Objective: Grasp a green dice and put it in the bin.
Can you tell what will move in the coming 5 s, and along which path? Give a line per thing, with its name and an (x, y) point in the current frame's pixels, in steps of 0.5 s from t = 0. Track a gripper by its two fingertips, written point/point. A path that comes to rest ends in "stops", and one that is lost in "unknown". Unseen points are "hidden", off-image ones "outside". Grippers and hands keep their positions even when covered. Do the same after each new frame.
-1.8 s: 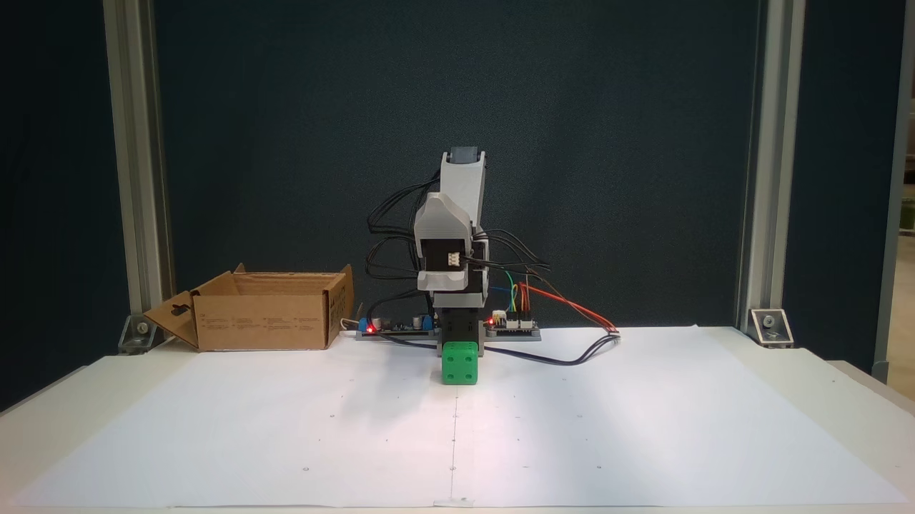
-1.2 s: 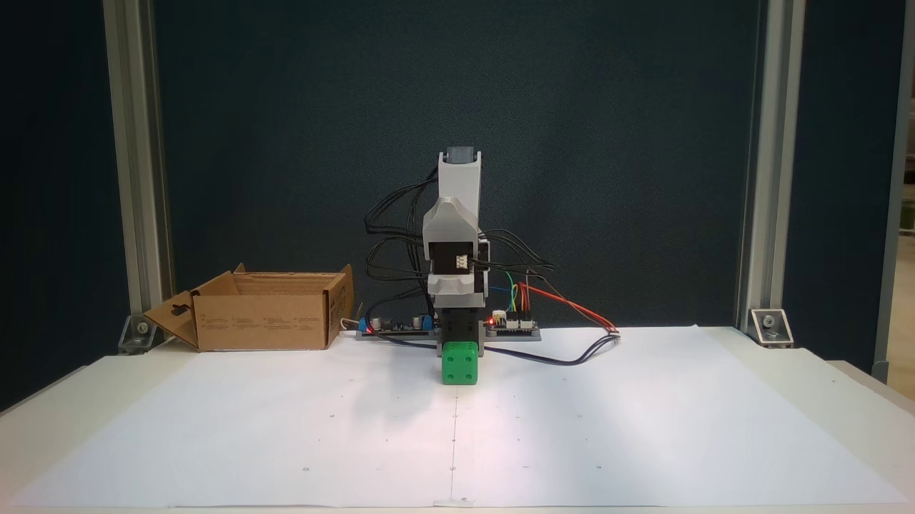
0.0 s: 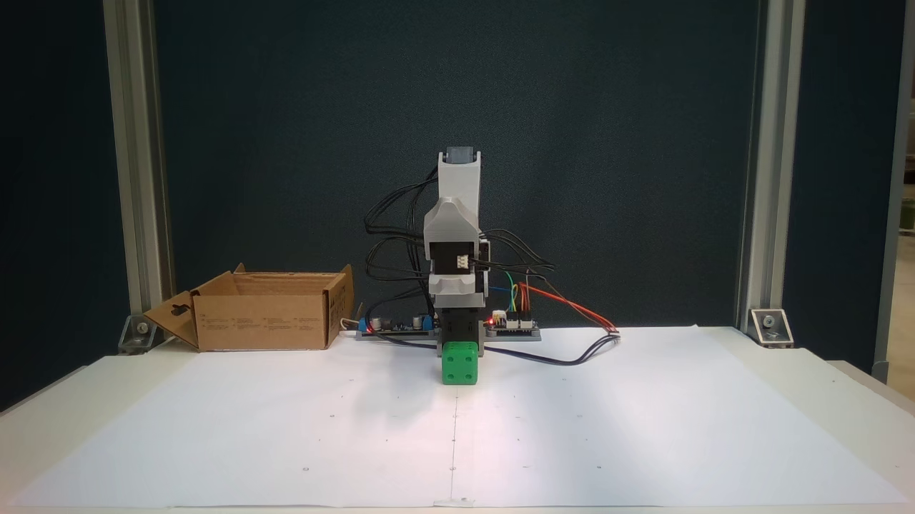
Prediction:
robot gripper: (448, 200)/(450, 280) (448, 200)/(450, 280) (449, 210)/(450, 294) (446, 233)/(449, 324) (450, 251)/(452, 313) (455, 269)/(456, 302) (459, 287)/(459, 291) (460, 308)/(460, 309) (460, 329)/(460, 326) (460, 346)/(460, 341) (460, 355)/(460, 349)

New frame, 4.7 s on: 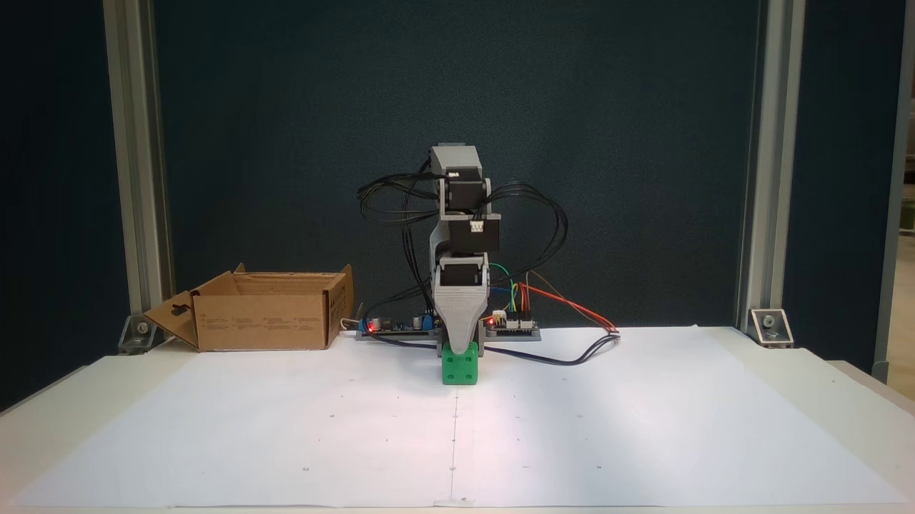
green dice: (459, 363) (459, 363) (459, 363) (459, 363) (459, 363) (460, 363) (460, 363) (463, 327) (423, 239) (299, 223) (268, 245)
robot gripper: (460, 353)/(460, 347) (460, 357)/(460, 351) (459, 361)/(460, 355) (459, 366)/(460, 358) (459, 372)/(460, 362) (457, 376)/(460, 363) (456, 380)/(459, 365) (461, 346)/(463, 334) (413, 249)/(428, 250) (274, 224)/(313, 240) (242, 244)/(285, 260)

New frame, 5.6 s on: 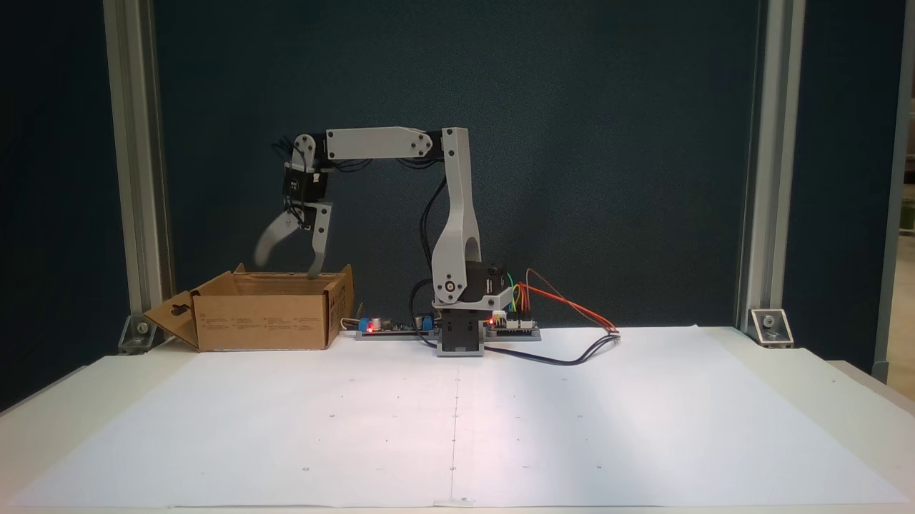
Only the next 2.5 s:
robot gripper: (259, 266)/(313, 277) (184, 136)/(219, 198) (355, 101)/(367, 170) (458, 206)/(459, 272) (445, 247)/(449, 323) (433, 201)/(438, 282)

